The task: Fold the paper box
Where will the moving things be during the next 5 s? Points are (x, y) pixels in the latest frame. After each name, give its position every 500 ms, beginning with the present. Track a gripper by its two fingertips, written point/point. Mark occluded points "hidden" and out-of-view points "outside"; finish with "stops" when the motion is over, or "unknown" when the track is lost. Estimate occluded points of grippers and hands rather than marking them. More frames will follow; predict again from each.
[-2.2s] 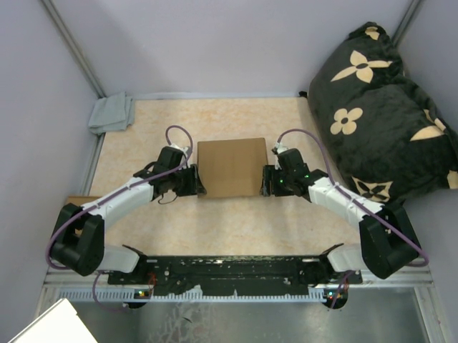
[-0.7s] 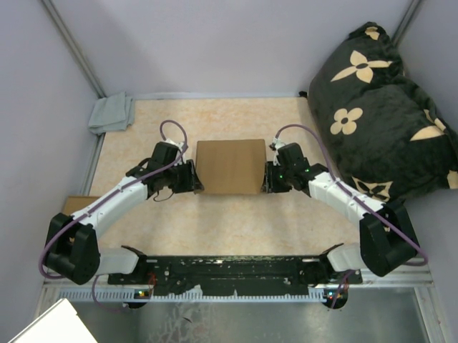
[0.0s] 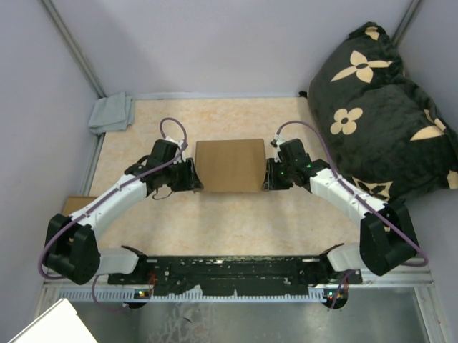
brown cardboard box: (230, 166) (230, 165) (230, 166) (232, 169) (232, 169) (231, 169) (230, 171) (223, 186) (219, 192) stops
robot's left gripper: (195, 188)/(203, 187) (195, 188)/(203, 187) (195, 191)/(203, 190) (198, 194)/(205, 193) (193, 192)/(201, 191) (198, 191)/(198, 191) (202, 196)/(202, 196) (193, 197)/(193, 197) (188, 201)/(188, 201) (174, 199)/(177, 198) (183, 187)/(185, 186)
robot's right gripper: (263, 187)/(268, 187) (263, 186)/(267, 186) (263, 187)/(268, 187) (263, 191)/(269, 191) (264, 188)/(275, 188) (252, 138)/(252, 138) (231, 141)/(231, 141) (228, 163)/(229, 163) (228, 168)/(229, 168) (254, 169)/(254, 169) (230, 168)/(232, 167)

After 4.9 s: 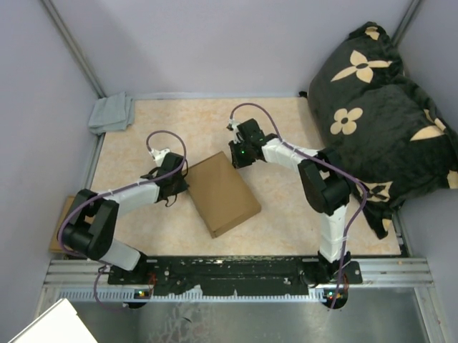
brown cardboard box: (222, 194) (216, 180) (213, 174) (212, 169) (203, 149) (184, 129) (168, 129) (164, 131) (165, 129) (170, 114) (169, 111)
robot's left gripper: (183, 187)/(185, 186) (183, 192)/(186, 191) (183, 182)/(187, 181) (201, 168)/(205, 167) (180, 148)/(184, 146) (166, 120)/(168, 117) (151, 126)/(155, 120) (168, 156)/(169, 155) (169, 159)/(171, 158) (174, 124)/(176, 122) (166, 137)/(169, 135)
robot's right gripper: (231, 168)/(232, 168) (205, 142)/(207, 142) (237, 132)/(243, 132) (255, 165)/(262, 164) (258, 174)/(265, 173) (258, 173)/(265, 172) (255, 175)/(262, 174) (255, 176)/(261, 175) (254, 180)/(260, 179) stops

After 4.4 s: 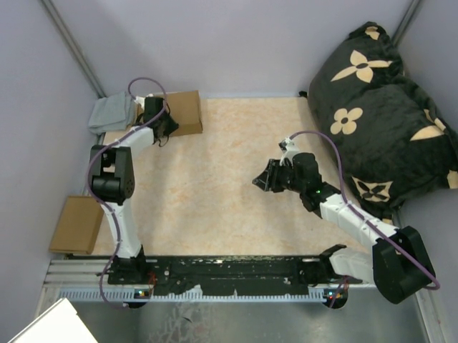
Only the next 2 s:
robot's left gripper: (174, 128)/(177, 126) (168, 136)/(171, 134) (149, 125)/(152, 122) (163, 147)/(171, 140) (170, 167)/(189, 161)
robot's right gripper: (254, 181)/(260, 180) (254, 182)/(261, 181) (255, 184)/(262, 183) (253, 184)/(269, 182) (258, 176)/(279, 174)

